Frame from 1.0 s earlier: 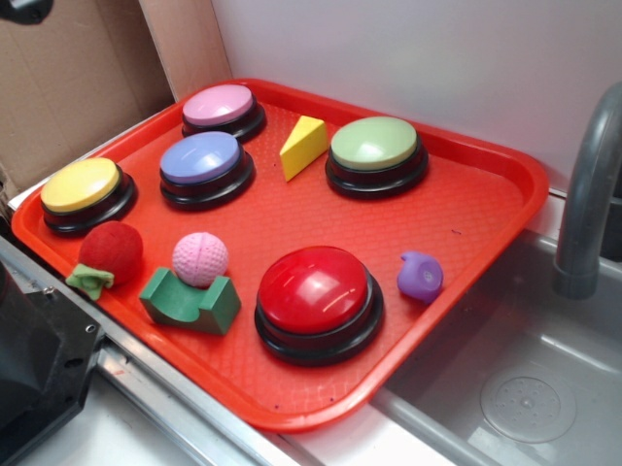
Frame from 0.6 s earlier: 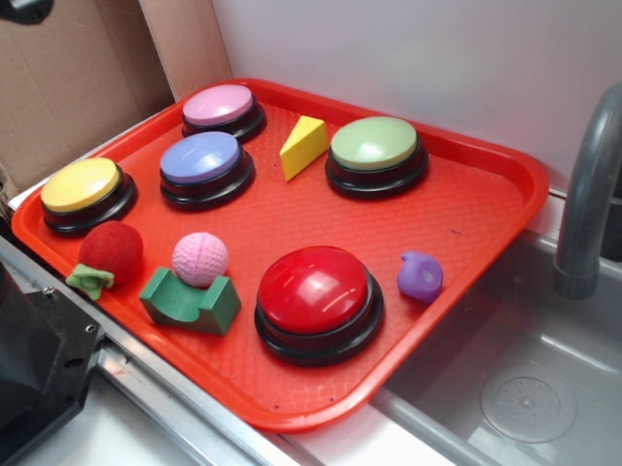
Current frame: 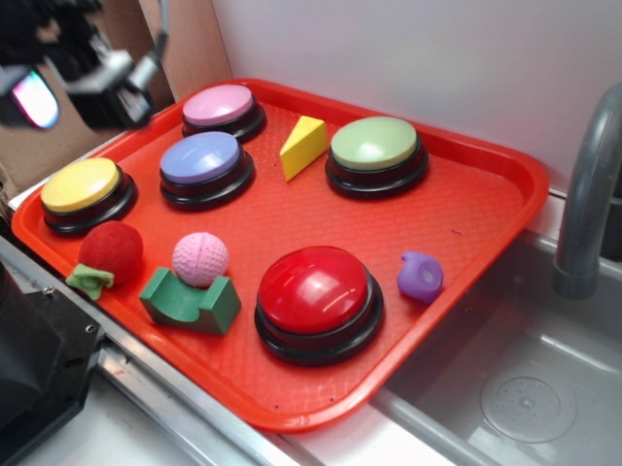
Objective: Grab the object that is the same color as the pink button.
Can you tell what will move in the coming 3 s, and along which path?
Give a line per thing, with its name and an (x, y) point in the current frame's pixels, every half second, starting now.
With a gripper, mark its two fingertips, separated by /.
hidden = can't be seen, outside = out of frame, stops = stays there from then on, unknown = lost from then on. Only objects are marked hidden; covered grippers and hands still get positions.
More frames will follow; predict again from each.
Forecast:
pink dimpled ball: (200, 259) (200, 259) (200, 259) (197, 261) (192, 261) (217, 214) (234, 144)
robot's right gripper: (59, 131)/(133, 129) (129, 209)/(205, 203) (183, 258)/(256, 255) (188, 276)/(259, 277) (191, 276)/(246, 275) (216, 223)/(257, 222) (239, 101)/(278, 106)

